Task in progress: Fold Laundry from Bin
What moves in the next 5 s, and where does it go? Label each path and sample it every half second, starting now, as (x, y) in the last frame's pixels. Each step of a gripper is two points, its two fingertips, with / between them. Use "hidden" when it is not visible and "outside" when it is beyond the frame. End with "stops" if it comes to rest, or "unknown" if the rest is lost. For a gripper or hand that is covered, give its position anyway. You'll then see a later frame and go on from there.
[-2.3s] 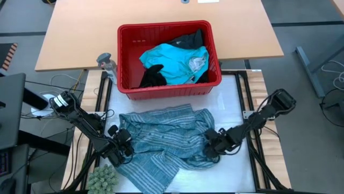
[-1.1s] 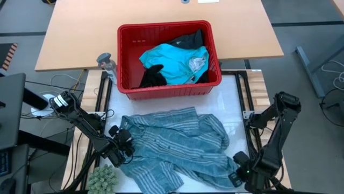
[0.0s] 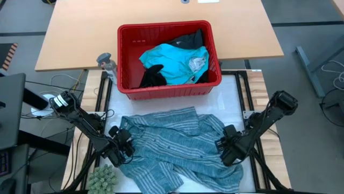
blue striped button-up shirt: (175, 151) (175, 150) (177, 146) (177, 144) (177, 143) (177, 141) (177, 141) (177, 141) (176, 141) (174, 140) (173, 140)
left gripper: (132, 150)/(130, 152) (132, 150)/(130, 152) (132, 150)/(131, 152) (140, 141)/(138, 145) (149, 129)/(146, 137) (158, 117)/(155, 129) (163, 109)/(160, 120) (159, 110)/(158, 115) (149, 110)/(148, 112) (136, 106)/(136, 108) (127, 102)/(127, 104)
right gripper: (221, 145)/(227, 154) (215, 139)/(218, 142) (205, 113)/(206, 115) (207, 109)/(208, 114) (211, 113)/(214, 120) (216, 116)/(219, 127) (216, 124)/(221, 134) (213, 127)/(218, 137) (209, 127)/(214, 137) (207, 125)/(211, 136) (204, 121)/(208, 131)

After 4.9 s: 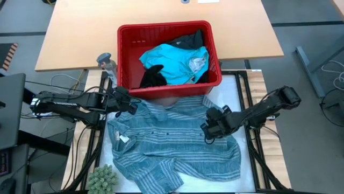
red plastic laundry bin: (168, 60) (169, 57) (169, 53) (170, 51) stops
left gripper: (126, 103)/(126, 106) (132, 98)/(132, 100) (137, 92)/(137, 94) (140, 87)/(141, 90) (146, 94)/(146, 102) (156, 102)/(154, 111) (159, 101)/(157, 109) (158, 99)/(157, 106) (158, 97)/(157, 103) (158, 96)/(157, 100) (157, 94)/(157, 97)
right gripper: (205, 124)/(210, 134) (200, 111)/(203, 119) (196, 98)/(197, 104) (193, 88)/(193, 92) (204, 93)/(204, 101) (205, 97)/(206, 106) (205, 96)/(206, 104) (208, 95)/(209, 99) (210, 95)/(211, 98) (210, 98)/(211, 100) (210, 100)/(211, 102)

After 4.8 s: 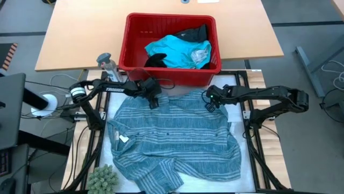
left gripper: (158, 95)/(157, 98) (156, 90)/(156, 92) (145, 88)/(146, 90) (137, 92)/(137, 94) (134, 94)/(134, 98) (135, 97)/(134, 106) (141, 116)/(137, 126) (144, 132)/(140, 140) (144, 137)/(141, 142) (143, 138)/(140, 142) (142, 140)/(140, 142)
right gripper: (210, 100)/(211, 102) (211, 100)/(211, 102) (218, 98)/(218, 100) (221, 95)/(221, 97) (220, 98)/(221, 105) (214, 111)/(216, 121) (212, 126)/(217, 135) (219, 136)/(224, 145) (227, 143)/(231, 149) (235, 148)/(238, 152) (242, 154)/(245, 155)

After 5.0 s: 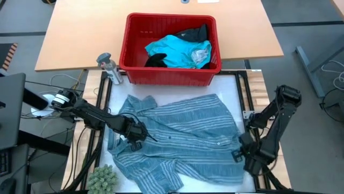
blue striped button-up shirt: (175, 142) (176, 142) (176, 142) (176, 142) (176, 142) (176, 141) (177, 139) (178, 139) (178, 138) (178, 135) (178, 135)
left gripper: (142, 140)/(140, 142) (139, 142)/(133, 149) (140, 143)/(134, 150) (146, 147)/(141, 152) (149, 150)/(145, 153) (147, 150)/(145, 152) (145, 147)/(143, 150) (141, 144)/(139, 146) (137, 141)/(135, 143) (132, 139)/(130, 141) (131, 139)/(128, 142)
right gripper: (242, 154)/(245, 155) (240, 149)/(247, 155) (220, 133)/(226, 143) (214, 119)/(219, 128) (212, 111)/(215, 117) (216, 105)/(217, 108) (215, 98)/(215, 101) (205, 98)/(206, 101) (196, 99)/(197, 102) (205, 96)/(206, 99) (207, 96)/(209, 103)

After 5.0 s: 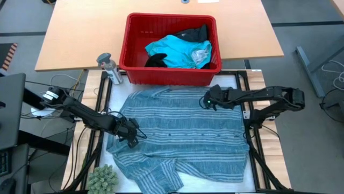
left gripper: (131, 139)/(128, 142) (134, 119)/(134, 125) (137, 99)/(139, 108) (139, 88)/(142, 98) (140, 90)/(142, 95) (141, 91)/(141, 94) (140, 93)/(141, 95) stops
right gripper: (207, 96)/(209, 103) (211, 91)/(211, 99) (214, 86)/(213, 95) (217, 81)/(215, 91) (216, 82)/(215, 91) (216, 83)/(215, 92) (217, 83)/(216, 93) (218, 82)/(216, 91) (217, 81)/(216, 90) (218, 83)/(217, 93) (221, 84)/(219, 93)

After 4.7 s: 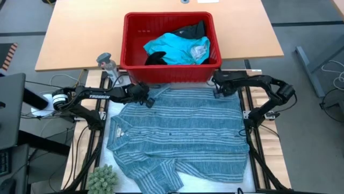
left gripper: (141, 94)/(141, 96) (141, 95)/(141, 97) (141, 95)/(141, 98) (141, 95)/(141, 98) (141, 96)/(141, 98) (141, 96)/(141, 98) (141, 96)/(141, 98) (141, 97)/(142, 99) (142, 99)/(143, 101) (138, 101)/(139, 103) (136, 103)/(136, 106)
right gripper: (219, 85)/(218, 94) (222, 83)/(220, 93) (222, 83)/(220, 93) (221, 84)/(220, 93) (220, 85)/(219, 93) (219, 87)/(218, 92) (218, 89)/(218, 92) (218, 91)/(218, 93) (217, 92)/(217, 94) (218, 97)/(218, 99) (220, 103)/(221, 105)

